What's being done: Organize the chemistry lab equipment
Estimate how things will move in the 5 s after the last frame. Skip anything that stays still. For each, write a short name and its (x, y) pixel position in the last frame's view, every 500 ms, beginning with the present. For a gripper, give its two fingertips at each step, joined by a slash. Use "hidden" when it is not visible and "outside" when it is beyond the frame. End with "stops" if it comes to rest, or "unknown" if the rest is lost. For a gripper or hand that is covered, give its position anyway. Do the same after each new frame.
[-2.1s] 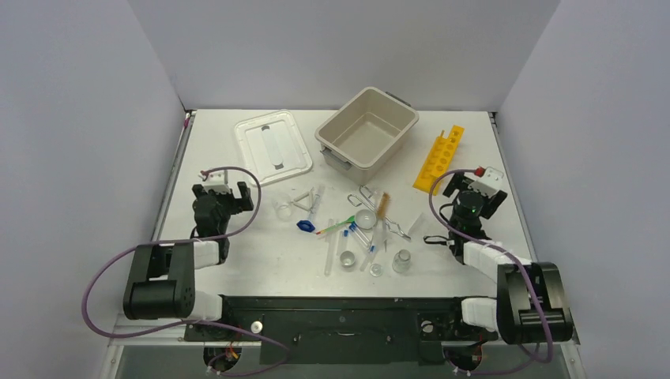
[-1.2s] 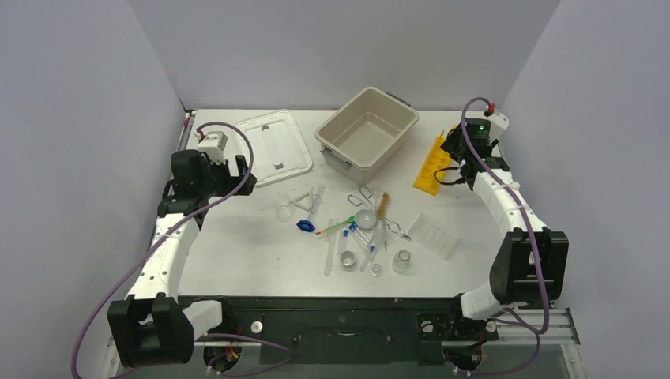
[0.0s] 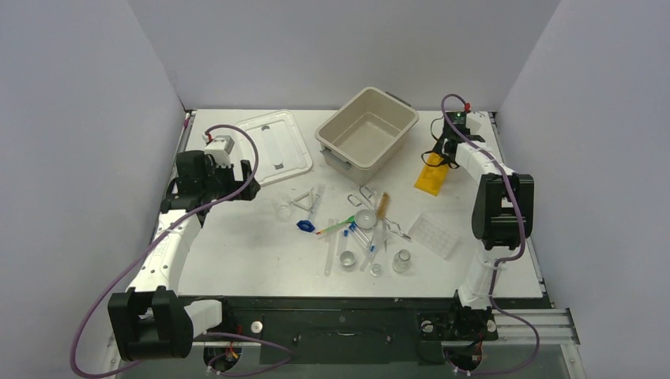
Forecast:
yellow test tube rack: (440, 160) (439, 154) (417, 137) (333, 204) (295, 251) (270, 256) (271, 241) stops
robot's left gripper: (233, 186)/(260, 187) (233, 185)/(260, 187) (232, 182)/(259, 185) (209, 165)/(237, 162) (201, 164)/(231, 160) (199, 163)/(230, 160) (203, 165)/(233, 167) (215, 183)/(243, 190) (232, 201)/(257, 216) (229, 193)/(254, 209) (224, 194)/(250, 210)
robot's right gripper: (440, 156)/(449, 162) (444, 154)/(452, 159) (415, 130)/(426, 132) (327, 208)/(335, 200) (286, 257)/(289, 247) (265, 261)/(267, 251) (267, 243)/(271, 231) (264, 240)/(277, 215) (300, 216)/(329, 204) (324, 220)/(340, 220) (321, 240)/(332, 240)

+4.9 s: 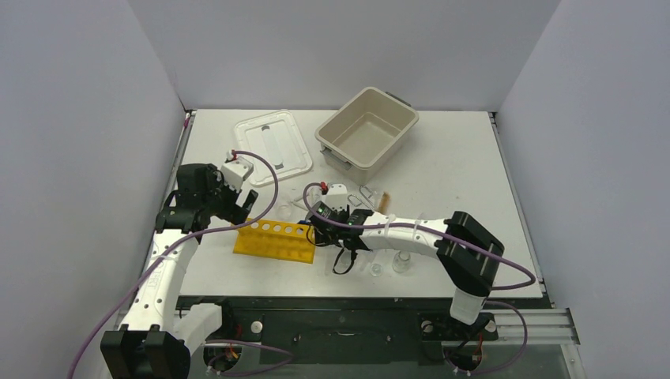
large clear test tube: (330, 247) (331, 247) (331, 243) (329, 225) (307, 184) (278, 169) (272, 166) (271, 168) (269, 169) (268, 173) (276, 181)
robot's left gripper: (225, 194)/(251, 210) (223, 193)/(249, 210) (221, 192)/(248, 208) (224, 185)/(251, 201) (250, 179)/(271, 196) (267, 184)/(282, 200) (275, 191)/(282, 203) (278, 197)/(279, 199) (275, 196)/(276, 198) (274, 199)/(276, 201) (271, 197)/(276, 204)
robot's right gripper: (321, 238)/(332, 238) (326, 249)/(335, 249) (330, 246)/(333, 246) (331, 233)/(334, 233) (295, 173)/(298, 173) (274, 178)/(277, 177) (265, 178)/(268, 177) (264, 177)/(268, 176) (268, 136)/(293, 132) (259, 165)/(280, 160) (264, 166)/(267, 165)

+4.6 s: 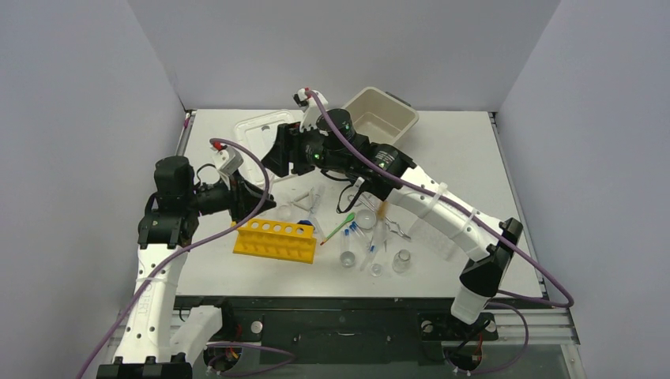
large clear test tube: (268, 175) (281, 184) (280, 194) (262, 202) hidden hidden hidden hidden hidden hidden hidden
robot's left gripper: (274, 200)/(276, 202) (264, 187)/(279, 205) (215, 171)/(241, 173) (203, 175)/(230, 174) (202, 177)/(230, 177) (202, 178)/(230, 179) (202, 178)/(230, 180) (201, 178)/(229, 180) stops
robot's right gripper: (262, 165)/(277, 161) (268, 165)/(271, 164) (271, 198)/(275, 196) (254, 202)/(257, 200) (248, 205)/(251, 203) (248, 209)/(251, 207) (252, 217)/(255, 215) (254, 221)/(256, 219) (252, 222)/(258, 217) (256, 218)/(270, 208) (318, 181)/(331, 177)

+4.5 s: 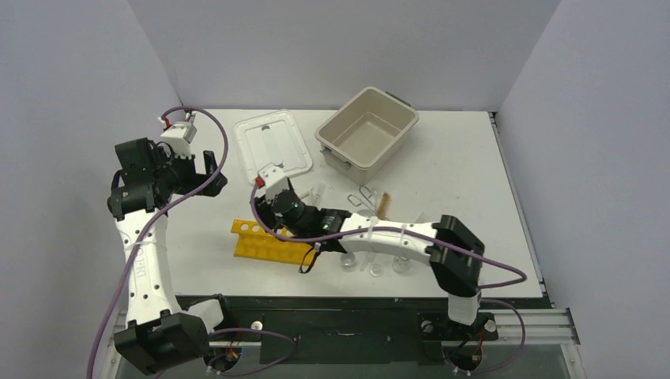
robot's right gripper: (259, 214)/(273, 204) (319, 185)/(332, 182) (295, 212)/(305, 208) (275, 215)/(282, 212) (266, 215)/(273, 212) (259, 219)/(275, 211) (255, 213)/(264, 208) (260, 214)/(262, 212) stops

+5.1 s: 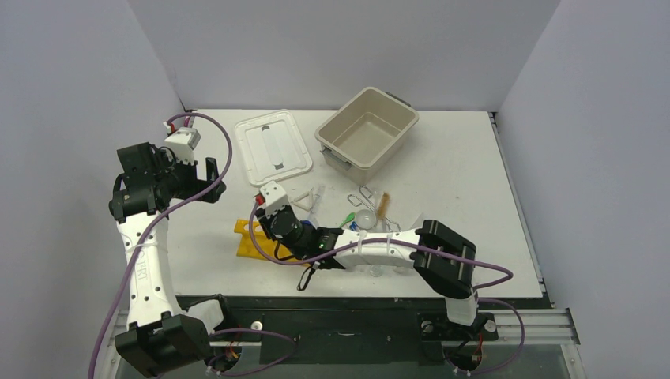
white clay triangle: (303, 200) hidden (303, 200) (302, 200) (300, 200) (298, 201) (297, 201) (297, 201) (295, 200) (292, 200) (288, 199)
robot's right gripper: (261, 219)/(269, 215) (265, 221)/(280, 211) (308, 180)/(320, 177) (322, 222)/(334, 218) (314, 230)/(325, 226) (314, 235)/(324, 231) (317, 235)/(319, 234) (307, 228)/(319, 224) (295, 238)/(308, 233) (303, 238)/(310, 236) (324, 231)/(325, 230)

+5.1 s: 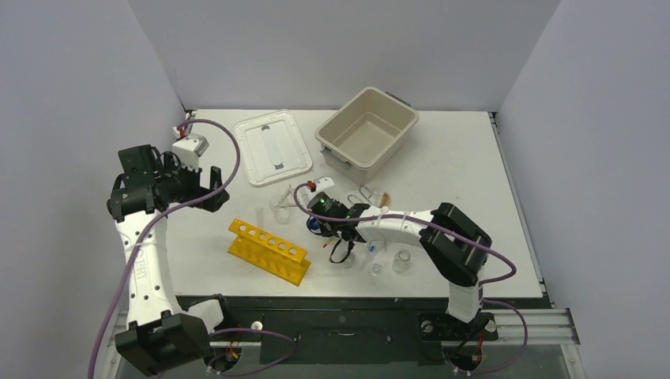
small clear test tube: hidden hidden hidden hidden (314, 196) (297, 184) (268, 175) (260, 171) (259, 170) (256, 167) (252, 161)
robot's left gripper: (201, 187)/(229, 196) (203, 187)/(230, 197) (203, 187)/(230, 197) (203, 187)/(230, 197) (209, 186)/(235, 195) (240, 175)/(257, 190) (256, 178)/(262, 195) (263, 179)/(265, 190) (264, 181)/(265, 183) (262, 178)/(262, 179) (257, 169)/(258, 171)
robot's right gripper: (325, 229)/(326, 229) (325, 230)/(326, 230) (318, 231)/(325, 228) (324, 230)/(325, 229) (330, 211)/(331, 211) (281, 197)/(282, 196) (259, 180)/(261, 180) (254, 178)/(255, 178) (253, 177)/(254, 176) (256, 190)/(273, 183) (286, 264)/(288, 262)

